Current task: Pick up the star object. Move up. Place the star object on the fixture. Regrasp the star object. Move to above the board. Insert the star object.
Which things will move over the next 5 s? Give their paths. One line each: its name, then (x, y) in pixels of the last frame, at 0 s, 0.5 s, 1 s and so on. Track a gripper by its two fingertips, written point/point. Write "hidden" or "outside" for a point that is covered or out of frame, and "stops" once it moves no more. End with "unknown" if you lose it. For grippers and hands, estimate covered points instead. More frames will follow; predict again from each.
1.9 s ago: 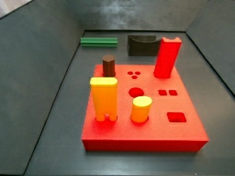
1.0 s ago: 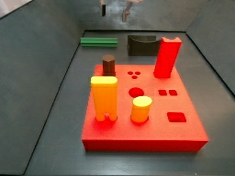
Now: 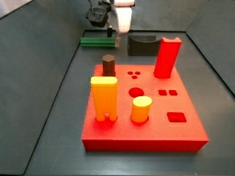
green star-shaped peg: (99, 42) (99, 42) (99, 42) (99, 42) (99, 42) (99, 40) (99, 32) (99, 22) (98, 4) (99, 0) (112, 4)
gripper: (118, 47)/(111, 39) (115, 48)/(112, 40) (113, 50)/(112, 42) (110, 48)/(110, 43) (110, 47)/(110, 43) (111, 45)/(110, 41) (111, 37)/(110, 33) (111, 26)/(111, 23) (111, 11)/(110, 8) (114, 3)/(112, 1) (127, 7)/(121, 5)

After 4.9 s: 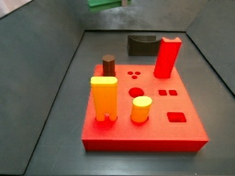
green star-shaped peg: (110, 4) (123, 7) (137, 7) hidden hidden hidden (148, 18) (146, 33) (146, 37) stops
gripper: (125, 7)/(119, 4) (137, 9)/(129, 8) (148, 7)/(138, 7) (153, 2)/(142, 3) (153, 2)/(142, 2) (151, 9)/(141, 9) (149, 30)/(139, 30) (149, 43)/(140, 43) (156, 42)/(135, 41) (159, 26)/(137, 26) (162, 15)/(139, 15)

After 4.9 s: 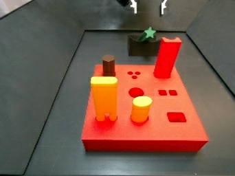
gripper: (161, 16)/(138, 16) (170, 1)/outside outside outside outside outside outside outside (166, 2)/(140, 1) (163, 22)/(138, 23) (160, 38)/(137, 38)

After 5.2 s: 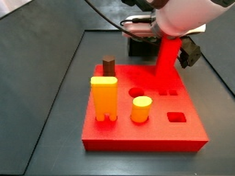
green star-shaped peg: (146, 37) (152, 22) (156, 8) hidden hidden hidden (111, 5) (109, 7) (109, 22) (108, 38) (107, 51)
gripper: (154, 38)/(143, 39) (160, 22)/(149, 21) (167, 3)/(156, 2) outside outside outside outside outside outside (118, 28)/(98, 24) (118, 42)/(99, 38)

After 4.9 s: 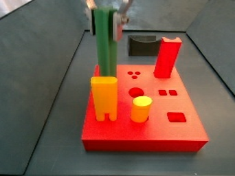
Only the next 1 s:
green star-shaped peg: (107, 49) (106, 57) (106, 65)
gripper: (117, 38)/(99, 34) (116, 48)/(99, 43) (117, 58)/(100, 52)

